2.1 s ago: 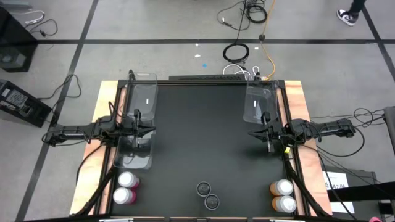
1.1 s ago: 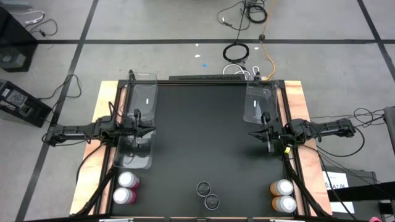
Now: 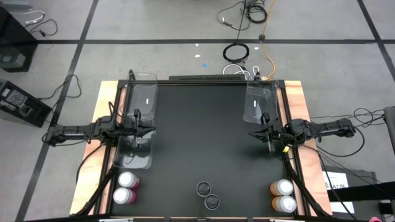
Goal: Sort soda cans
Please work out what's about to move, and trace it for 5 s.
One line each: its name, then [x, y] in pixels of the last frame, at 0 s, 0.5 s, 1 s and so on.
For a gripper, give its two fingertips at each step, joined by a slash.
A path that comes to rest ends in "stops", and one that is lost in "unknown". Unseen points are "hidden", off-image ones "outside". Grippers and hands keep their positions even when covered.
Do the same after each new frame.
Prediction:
clear plastic container: [260, 101] [260, 101] [260, 101] [260, 101] [260, 101] [260, 101] [260, 101] [260, 101] [258, 101] [253, 102] [249, 102]
robot's right gripper: [248, 134]/[248, 134] [252, 129]/[252, 129] [246, 129]/[246, 129] [240, 125]/[240, 125] [239, 122]/[239, 122] [245, 108]/[245, 108] [243, 100]/[247, 101] [243, 104]/[250, 104] [239, 106]/[244, 107] [241, 107]/[241, 107] [232, 112]/[232, 112]

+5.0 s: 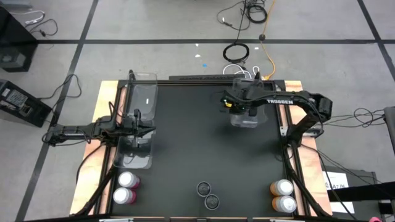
clear plastic container: [249, 102] [241, 103] [233, 103] [230, 104] stops
robot's left gripper: [155, 128]/[155, 129] [155, 128]/[155, 129] [155, 128]/[155, 129] [155, 128]/[155, 129] [155, 128]/[155, 129] [155, 128]/[155, 129] [155, 127]/[155, 128] [153, 126]/[153, 127] [152, 124]/[152, 125] stops
robot's right gripper: [232, 112]/[232, 112] [219, 114]/[219, 114] [214, 114]/[215, 114] [212, 114]/[216, 115] [215, 109]/[219, 110] [221, 101]/[225, 100] [223, 111]/[227, 109] [225, 116]/[229, 114] [227, 126]/[230, 123] [224, 147]/[227, 143] [231, 152]/[233, 149]

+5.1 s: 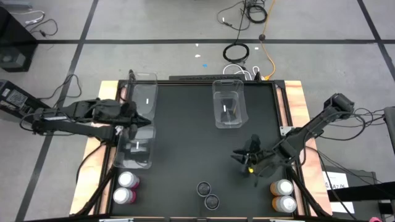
clear plastic container: [135, 146] [135, 146] [135, 146] [135, 146] [135, 146] [135, 146] [135, 146] [135, 146] [136, 145] [139, 145] [149, 145]
robot's left gripper: [152, 123]/[152, 123] [157, 131]/[157, 131] [164, 136]/[164, 136] [165, 128]/[168, 129] [166, 127]/[170, 128] [151, 132]/[155, 133] [150, 137]/[155, 137] [152, 138]/[157, 139] [154, 140]/[157, 140] [156, 140]/[156, 140] [165, 141]/[165, 141]

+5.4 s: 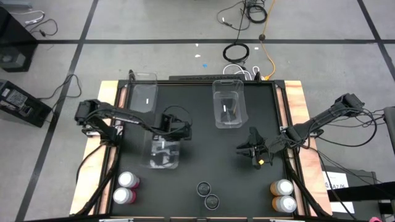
clear plastic container: [162, 141] [180, 129] [190, 127] [192, 126] [191, 126] [191, 125] stops
robot's left gripper: [178, 137]/[179, 137] [196, 125]/[197, 125] [207, 123]/[208, 123] [208, 122]/[210, 122] [208, 122]/[210, 122] [207, 121]/[209, 121] [207, 119]/[209, 120] [204, 120]/[206, 120] [202, 120]/[207, 121] [203, 123]/[208, 124] [201, 116]/[206, 118]

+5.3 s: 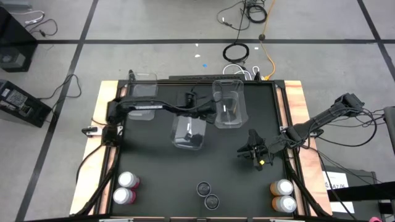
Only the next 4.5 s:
robot's left gripper: [199, 109]/[204, 111] [175, 98]/[182, 100] [165, 109]/[170, 112] [160, 110]/[163, 114] [158, 107]/[159, 112] [158, 98]/[160, 102] [151, 99]/[155, 101] [150, 105]/[155, 106] [149, 110]/[154, 111] [151, 109]/[151, 109]
robot's right gripper: [237, 156]/[237, 152] [237, 156]/[237, 152] [235, 156]/[235, 152] [233, 146]/[233, 142] [232, 139]/[233, 135] stops

